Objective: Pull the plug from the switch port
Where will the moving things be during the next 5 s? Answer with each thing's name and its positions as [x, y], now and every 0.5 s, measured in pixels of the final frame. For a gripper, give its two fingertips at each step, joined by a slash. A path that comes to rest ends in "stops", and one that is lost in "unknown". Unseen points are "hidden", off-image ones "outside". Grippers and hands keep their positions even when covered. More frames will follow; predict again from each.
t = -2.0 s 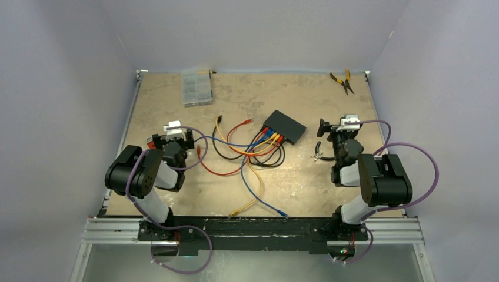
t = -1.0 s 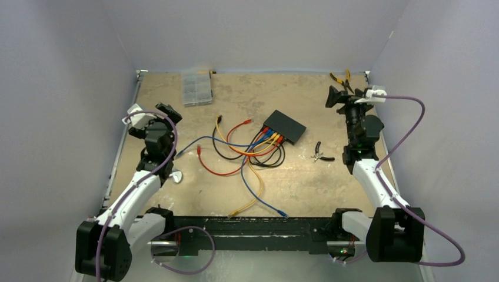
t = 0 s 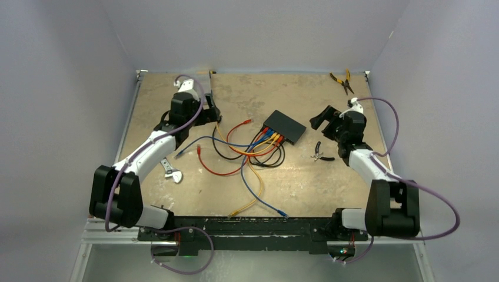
black network switch: [285, 127] [285, 127] [283, 126] [276, 124] [264, 123] [258, 131] [252, 134] [247, 136] [246, 136] [242, 141] [237, 151]
coiled black cable: [267, 154] [267, 154] [267, 154] [264, 153] [270, 152] [279, 149] [281, 150] [280, 150] [280, 150] [279, 150] [276, 153]
red network cable: [232, 158] [232, 158] [232, 158] [228, 162] [241, 169] [262, 167] [267, 168] [267, 169] [267, 169] [267, 170] [267, 176]
red network cable: [249, 142] [249, 142] [248, 142] [245, 143] [258, 155] [283, 176] [288, 182] stops
yellow network cable: [243, 142] [243, 142] [242, 143] [239, 145] [248, 156] [269, 167] [273, 172] [273, 174] [273, 174] [273, 175] [275, 180]
yellow network cable: [254, 176] [254, 176] [254, 176] [253, 177] [269, 176] [300, 170] [307, 168] stops
blue network cable: [225, 142] [225, 142] [224, 142] [221, 146] [234, 160] [258, 175] [262, 179] [261, 180] [261, 180] stops
blue network cable: [257, 176] [257, 176] [256, 176] [258, 176] [279, 176] [298, 162] [299, 159] [296, 158] stops
black network cable: [233, 143] [233, 143] [232, 144] [228, 147] [240, 163] [268, 177] [275, 182] [275, 183] [275, 183] [276, 184] [278, 188]
robot's left gripper: [199, 115]/[219, 111] [238, 107]/[257, 109] [257, 121]/[272, 123] [255, 127]/[267, 127] [253, 136]/[263, 135] [261, 148]/[272, 148] [251, 140]/[268, 143] [228, 129]/[247, 131] [232, 136]/[248, 136] [234, 140]/[247, 139] [226, 153]/[238, 151]
robot's right gripper: [311, 120]/[327, 128] [298, 128]/[311, 136] [288, 130]/[298, 136] [280, 124]/[289, 129] [267, 113]/[277, 116] [251, 115]/[261, 116] [248, 118]/[262, 118] [255, 130]/[269, 131] [253, 128]/[267, 128] [247, 128]/[260, 128] [235, 140]/[247, 138]

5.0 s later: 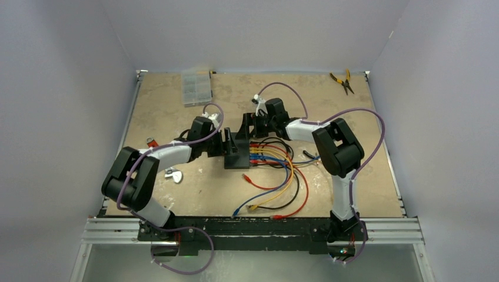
black network switch: [237, 150] [235, 158] [235, 158] [236, 160] stops
coiled black cable: [276, 153] [274, 158] [274, 158] [275, 164] [276, 170] stops
red network cable: [267, 175] [269, 182] [269, 182] [270, 186] [270, 191] stops
red network cable: [288, 185] [291, 191] [292, 191] [293, 195] [294, 199] stops
yellow network cable: [274, 180] [276, 185] [276, 185] [276, 189] [277, 192] stops
blue network cable: [264, 182] [266, 188] [266, 188] [267, 191] [268, 193] stops
black network cable: [278, 188] [280, 193] [280, 193] [281, 197] [281, 200] stops
robot's left gripper: [227, 152]/[239, 150] [221, 153]/[235, 151] [221, 155]/[235, 152] [226, 152]/[239, 149] [226, 151]/[240, 148] [218, 156]/[232, 153] stops
robot's right gripper: [236, 138]/[248, 136] [235, 148]/[247, 146] [248, 143]/[262, 142] [254, 152]/[265, 150] [257, 159]/[267, 158] [263, 153]/[273, 154] [260, 151]/[266, 151] [256, 150]/[260, 150] [252, 153]/[255, 152] [252, 154]/[255, 154] [252, 157]/[254, 156]

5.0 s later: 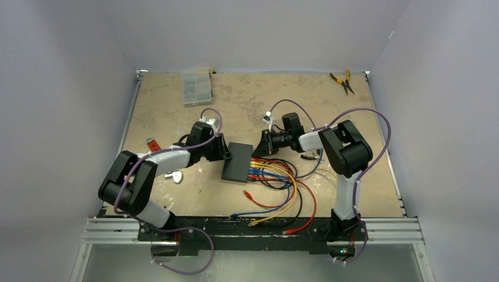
coiled black cable: [277, 172] [277, 172] [277, 172] [277, 172] [280, 171] [283, 171] [278, 170] [278, 170] [276, 170] [270, 168] [267, 161]
robot's left gripper: [226, 156]/[231, 155] [226, 156]/[231, 155] [226, 156]/[230, 155] [226, 155]/[230, 155] [226, 155]/[229, 154] [225, 155]/[228, 154] [219, 158]/[227, 156] [215, 160]/[228, 158] stops
robot's right gripper: [252, 157]/[254, 156] [253, 157]/[253, 156] [253, 157]/[254, 156] [255, 156]/[256, 156] [261, 157]/[261, 157] [268, 151]/[268, 151] [272, 145]/[281, 144] [274, 152]/[286, 150] [275, 158]/[283, 157] [279, 159]/[280, 159] [276, 153]/[276, 153]

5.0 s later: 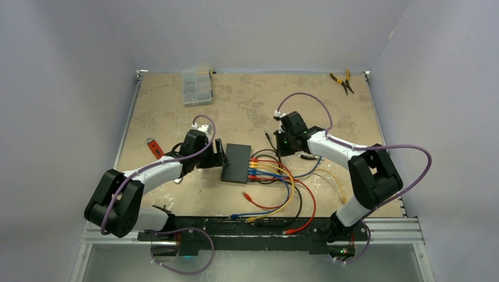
coiled black cable: [267, 162] [264, 150] [264, 152] [264, 151] [267, 149] [274, 143] [281, 137] [284, 133] [280, 138] stops
robot's right gripper: [277, 154]/[277, 154] [272, 143]/[274, 142] [273, 146]/[283, 144] [275, 145]/[282, 144] [275, 144]/[276, 144] [275, 144]/[277, 143] [293, 132]/[293, 132] [294, 122]/[295, 122] [285, 132]/[295, 131] [286, 139]/[295, 139] [291, 138]/[292, 138]

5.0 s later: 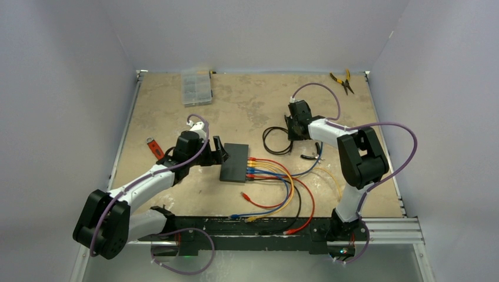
coiled black cable: [278, 139] [276, 139] [277, 138] [275, 131] [274, 109] [279, 92] stops
robot's right gripper: [291, 138]/[292, 138] [290, 138]/[290, 138] [288, 130]/[288, 130] [285, 122]/[285, 122] [284, 101]/[284, 101] [289, 82]/[290, 82] [284, 85]/[293, 86] [282, 87]/[298, 89] [261, 128]/[275, 127] [258, 152]/[266, 151] [252, 162]/[256, 161]

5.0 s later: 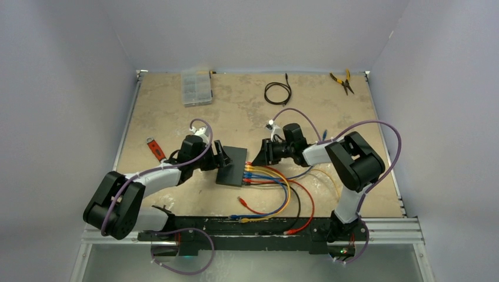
black network cable: [280, 206] [280, 212] [280, 218] stops
robot's right gripper: [251, 164]/[255, 164] [249, 170]/[253, 169] [249, 164]/[256, 164] [250, 167]/[256, 166] [250, 167]/[256, 166] [252, 166]/[258, 166] [248, 167]/[252, 167] [245, 167]/[247, 167] stops

